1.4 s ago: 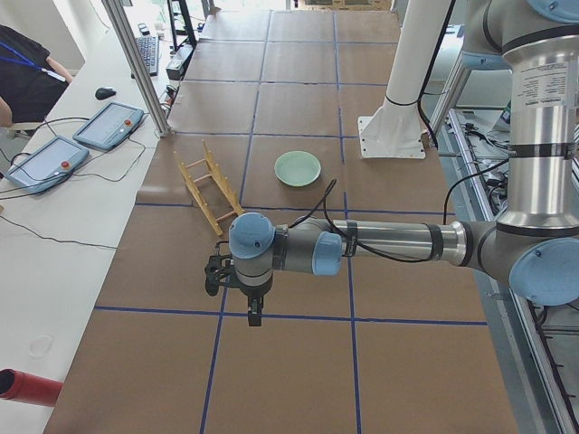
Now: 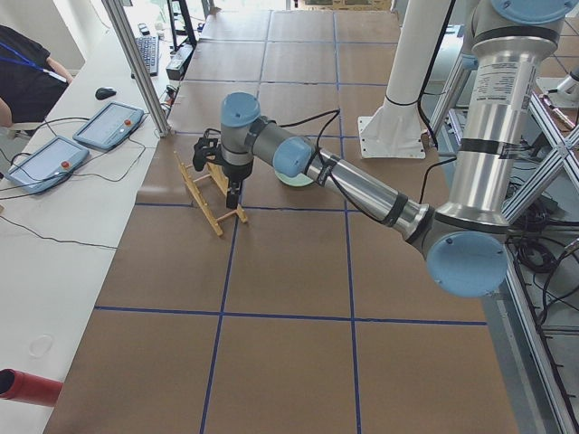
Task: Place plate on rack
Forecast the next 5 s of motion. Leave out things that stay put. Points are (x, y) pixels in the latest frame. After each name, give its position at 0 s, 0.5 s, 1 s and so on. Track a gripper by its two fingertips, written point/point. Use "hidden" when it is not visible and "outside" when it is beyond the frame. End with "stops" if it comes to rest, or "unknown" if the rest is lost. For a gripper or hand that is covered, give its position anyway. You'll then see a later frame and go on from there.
light green plate: (298, 168) (298, 168) (298, 168) (298, 168) (298, 168) (298, 168) (298, 168) (298, 167) (299, 165) (296, 158) (281, 137)
robot's left gripper: (234, 203)/(240, 178) (251, 143)/(253, 123) (283, 132)/(280, 115) (297, 142)/(293, 128) (297, 157)/(294, 144) (297, 158)/(295, 145) (297, 159)/(295, 148) (297, 159)/(295, 150) (296, 155)/(296, 154) (298, 143)/(298, 142) (275, 112)/(275, 112)

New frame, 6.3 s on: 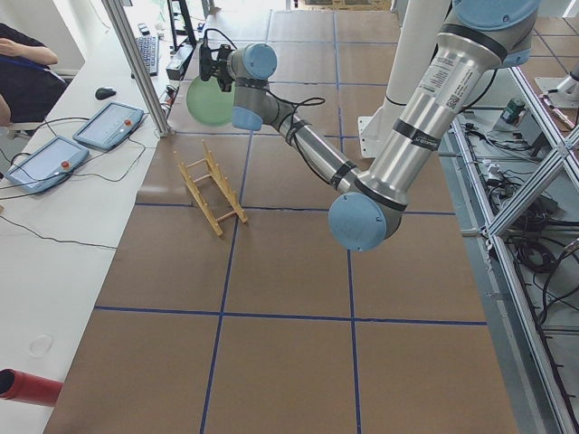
light green plate: (211, 100) (196, 107) (182, 115) (183, 125) (184, 131) (187, 136) (190, 141) (190, 144) (191, 147) (192, 152) (192, 152)
robot's left gripper: (216, 72)/(216, 72) (196, 86)/(196, 85) (184, 91)/(184, 90) (185, 101)/(185, 100) (184, 109)/(184, 108) (186, 114)/(186, 113) (190, 119)/(190, 119) (190, 125)/(190, 124) (189, 128)/(188, 123) (191, 139)/(187, 114) (191, 140)/(187, 115)

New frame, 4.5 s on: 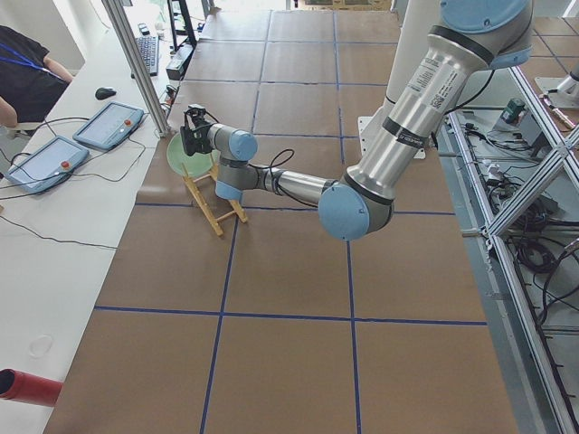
robot's left gripper: (191, 139)/(187, 114) (191, 140)/(187, 115) (187, 150)/(190, 123) (192, 175)/(201, 149) (188, 206)/(203, 185) (199, 252)/(218, 232) (221, 298)/(235, 271) (237, 324)/(245, 292) (242, 319)/(247, 286) (249, 321)/(254, 288) (250, 322)/(255, 289)

